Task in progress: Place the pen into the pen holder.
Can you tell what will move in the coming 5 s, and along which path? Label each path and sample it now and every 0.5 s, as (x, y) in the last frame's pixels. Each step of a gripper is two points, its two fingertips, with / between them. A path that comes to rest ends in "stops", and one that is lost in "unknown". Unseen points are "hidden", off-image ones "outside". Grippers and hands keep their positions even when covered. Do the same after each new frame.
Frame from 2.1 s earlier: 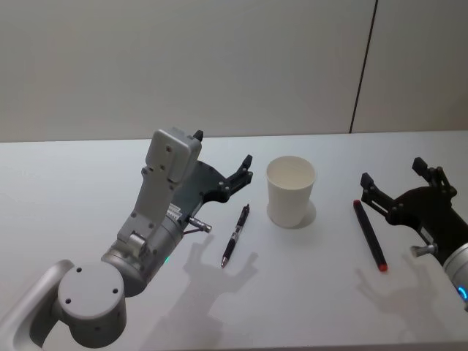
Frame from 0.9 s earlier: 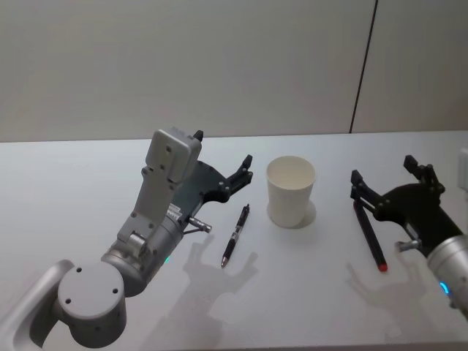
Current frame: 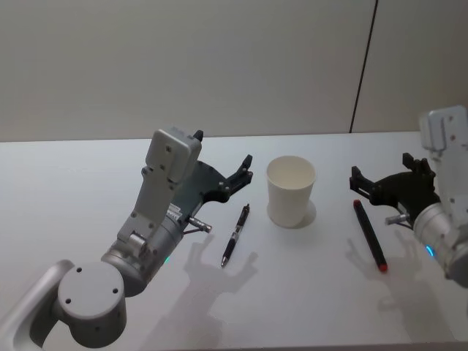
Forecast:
black marker with red ends: (370, 235) (370, 235) (370, 235) (370, 235) (370, 235) (370, 235) (370, 235) (370, 235) (370, 236) (367, 223) (364, 194)
robot's right gripper: (354, 172)/(403, 158) (362, 177)/(408, 164) (359, 187)/(402, 177) (348, 198)/(389, 190) (343, 203)/(383, 196) (341, 204)/(381, 198) (340, 205)/(379, 198) (346, 209)/(371, 204) (353, 210)/(360, 209) (351, 196)/(357, 195) (349, 164)/(355, 163)

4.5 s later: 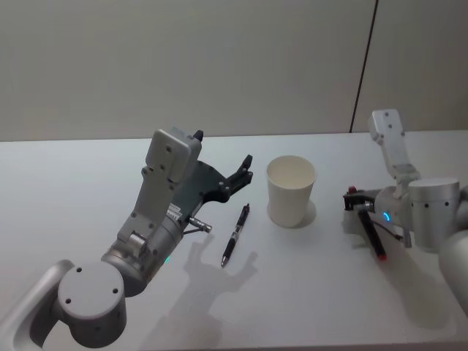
black marker with red ends: (367, 223) (364, 194) (359, 164) (348, 132) (327, 110) (309, 112) (298, 121) (294, 133) (291, 146) (288, 165) (284, 177)
robot's right gripper: (351, 196)/(357, 195) (349, 164)/(355, 163) (346, 128)/(353, 127) (336, 96)/(344, 94) (313, 71)/(321, 69) (296, 73)/(304, 71) (286, 87)/(294, 84) (282, 99)/(289, 97) (276, 111)/(289, 106) (267, 116)/(300, 105) (271, 107)/(313, 94)

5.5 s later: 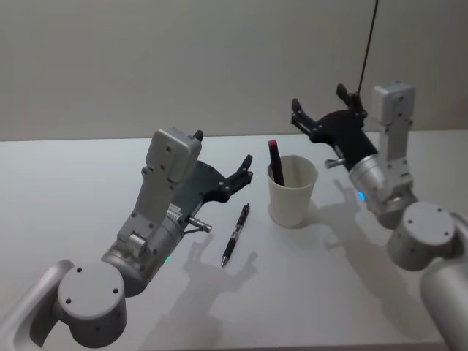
robot's left gripper: (199, 136)/(245, 160) (199, 136)/(245, 160) (199, 136)/(245, 160) (199, 136)/(245, 160) (199, 136)/(245, 160) (199, 141)/(246, 164) (199, 164)/(245, 182) (200, 199)/(244, 213) (204, 222)/(245, 237) (203, 230)/(242, 245) (205, 233)/(244, 248)
robot's right gripper: (295, 103)/(338, 89) (334, 109)/(378, 94) (366, 124)/(412, 108) (382, 137)/(429, 120) (393, 148)/(440, 129) (396, 151)/(444, 132) stops

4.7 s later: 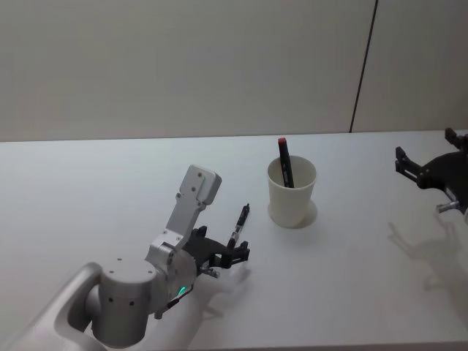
black and silver ballpoint pen: (235, 235) (235, 235) (235, 235) (240, 236) (246, 237) (238, 225) (228, 205) (241, 185) (266, 173) (300, 174) (331, 176)
robot's left gripper: (203, 232)/(242, 247) (207, 234)/(245, 250) (217, 239)/(248, 251) (230, 246)/(242, 251) (234, 249)/(239, 251) (226, 238)/(232, 241) (211, 224)/(218, 227) (218, 205)/(225, 208) (245, 192)/(252, 196) (277, 188)/(283, 193) (303, 192)/(308, 198)

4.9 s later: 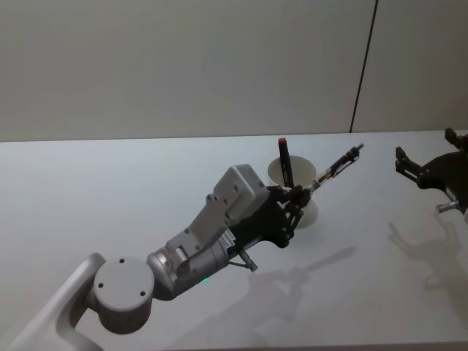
black and silver ballpoint pen: (328, 174) (345, 182) (356, 187) (358, 190) stops
robot's left gripper: (298, 191)/(303, 197) (317, 198)/(321, 204) (325, 201)/(329, 208) stops
robot's right gripper: (398, 152)/(445, 133) (398, 152)/(445, 133) (398, 152)/(445, 133) (400, 152)/(447, 134) (408, 162)/(452, 145) (409, 176)/(447, 159) (405, 191)/(435, 173) (405, 201)/(430, 182) (399, 193)/(420, 182) (384, 190)/(402, 186) (371, 185)/(388, 185)

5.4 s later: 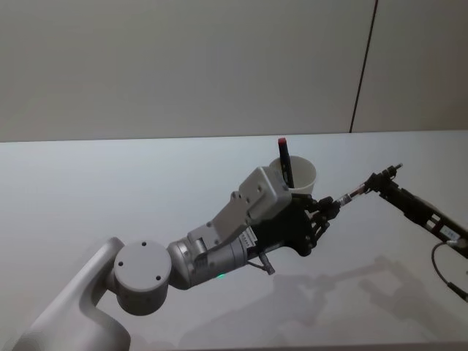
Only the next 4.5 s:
black and silver ballpoint pen: (360, 190) (360, 190) (360, 190) (359, 190) (357, 188) (357, 182) (364, 159) (373, 126) (351, 130) (328, 135)
robot's left gripper: (328, 203)/(332, 209) (328, 203)/(332, 209) (328, 203)/(332, 209) (328, 203)/(332, 209) (327, 198)/(336, 213) (321, 187)/(344, 224) (318, 183)/(347, 228) stops
robot's right gripper: (369, 180)/(383, 183) (366, 178)/(379, 184) (364, 175)/(373, 182) (366, 167)/(368, 171) (367, 163)/(368, 165) (368, 157)/(370, 159) (375, 135)/(378, 135) (378, 99)/(381, 98) (354, 96)/(358, 95) (325, 112)/(329, 110)

